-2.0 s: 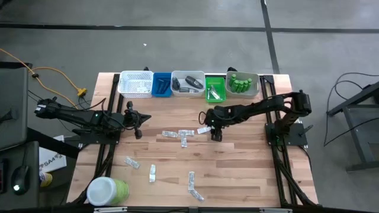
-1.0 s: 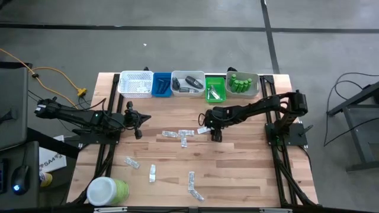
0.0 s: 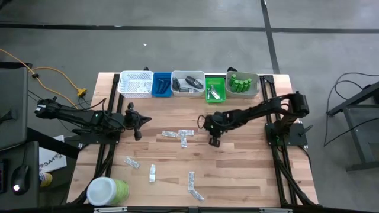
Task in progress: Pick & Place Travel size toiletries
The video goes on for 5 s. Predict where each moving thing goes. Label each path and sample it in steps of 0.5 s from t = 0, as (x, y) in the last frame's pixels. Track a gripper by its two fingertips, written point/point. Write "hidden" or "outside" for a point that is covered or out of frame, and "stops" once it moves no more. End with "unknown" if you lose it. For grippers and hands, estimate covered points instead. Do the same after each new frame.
robot's left gripper: (151, 118)/(151, 118) (164, 120)/(165, 127) (183, 126)/(184, 135) (190, 130)/(190, 136) (189, 133)/(189, 133) (189, 129)/(189, 129) (184, 110)/(184, 110) (168, 89)/(168, 89) (154, 82)/(154, 82) (140, 81)/(141, 81) (141, 88)/(145, 90)
robot's right gripper: (210, 133)/(210, 133) (193, 136)/(193, 136) (186, 132)/(186, 132) (187, 132)/(187, 132) (188, 133)/(188, 133) (192, 139)/(193, 133) (205, 132)/(209, 122) stops

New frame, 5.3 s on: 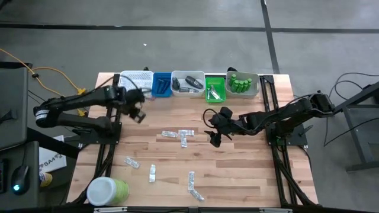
robot's left gripper: (133, 110)/(136, 112) (131, 131)/(134, 134) (130, 145)/(134, 148) (131, 155)/(135, 158) (132, 160)/(139, 164) (134, 163)/(141, 167) (133, 163)/(140, 167) (132, 164)/(138, 167) (134, 166)/(134, 166) (145, 138)/(145, 138) (145, 93)/(145, 93)

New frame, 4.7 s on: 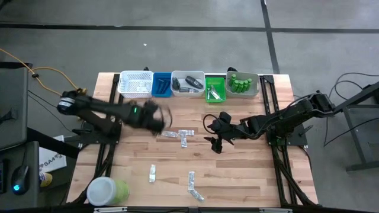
robot's left gripper: (147, 114)/(147, 114) (145, 86)/(145, 86) (144, 82)/(145, 82) (143, 81)/(146, 82) (146, 88)/(149, 90) (153, 117)/(156, 119) (147, 150)/(146, 154) (152, 166)/(150, 174) (154, 165)/(153, 174) (156, 162)/(155, 169) (157, 166)/(157, 167)

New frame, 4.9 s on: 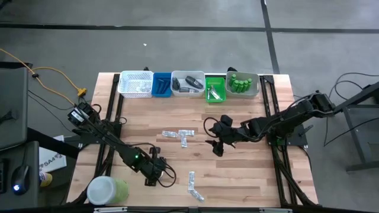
small white sachet: (143, 89) (143, 89) (143, 89) hidden hidden hidden (141, 112) (144, 116) (142, 118) (140, 119) hidden
small white sachet: (145, 89) (145, 89) (145, 89) hidden hidden hidden (143, 111) (146, 117) (144, 119) (143, 120) hidden
white perforated basket: (136, 84) (136, 84) (136, 84) (136, 84) (136, 84) (136, 84) (138, 106) (144, 109) stops
robot's left gripper: (157, 165)/(157, 167) (160, 167)/(160, 167) (160, 128)/(160, 128) (142, 85)/(142, 85) (136, 82)/(138, 83) (137, 83)/(142, 86) (154, 98)/(157, 102) (149, 91)/(152, 95) (154, 107)/(156, 111) (162, 120)/(163, 125) (165, 127)/(168, 130)

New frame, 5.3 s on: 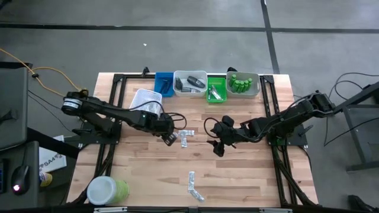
small white sachet: hidden (149, 110) (149, 109) (145, 106) (140, 104) stops
small white sachet: (151, 109) (151, 109) (150, 108) (147, 104) (144, 102) stops
small white sachet: (147, 107) (147, 107) (147, 106) (143, 103) (139, 102) stops
white perforated basket: (145, 107) (144, 106) (144, 106) (140, 104) (136, 101) stops
robot's left gripper: (167, 131)/(170, 134) (167, 130)/(171, 133) (157, 126)/(161, 129) (147, 118)/(151, 121) (137, 115)/(142, 117) (161, 126)/(165, 129) (166, 129)/(170, 132) (168, 130)/(175, 135) (165, 130)/(173, 134) (164, 133)/(170, 136) (165, 135)/(166, 136)

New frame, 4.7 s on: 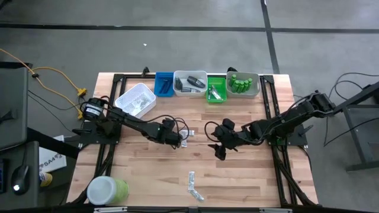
robot's left gripper: (165, 134)/(169, 136) (165, 134)/(166, 134) (158, 120)/(159, 120) (141, 102)/(141, 102) (138, 98)/(139, 99) (135, 97)/(141, 100) (140, 99)/(145, 103) (164, 115)/(167, 121) (165, 121)/(168, 127) stops
robot's right gripper: (208, 145)/(211, 135) (208, 145)/(212, 135) (208, 145)/(211, 135) (208, 144)/(211, 134) (208, 144)/(212, 134) (208, 144)/(212, 134) (208, 144)/(212, 134) (209, 145)/(212, 135) (204, 161)/(204, 149) (196, 179)/(194, 167) (191, 181)/(191, 170)

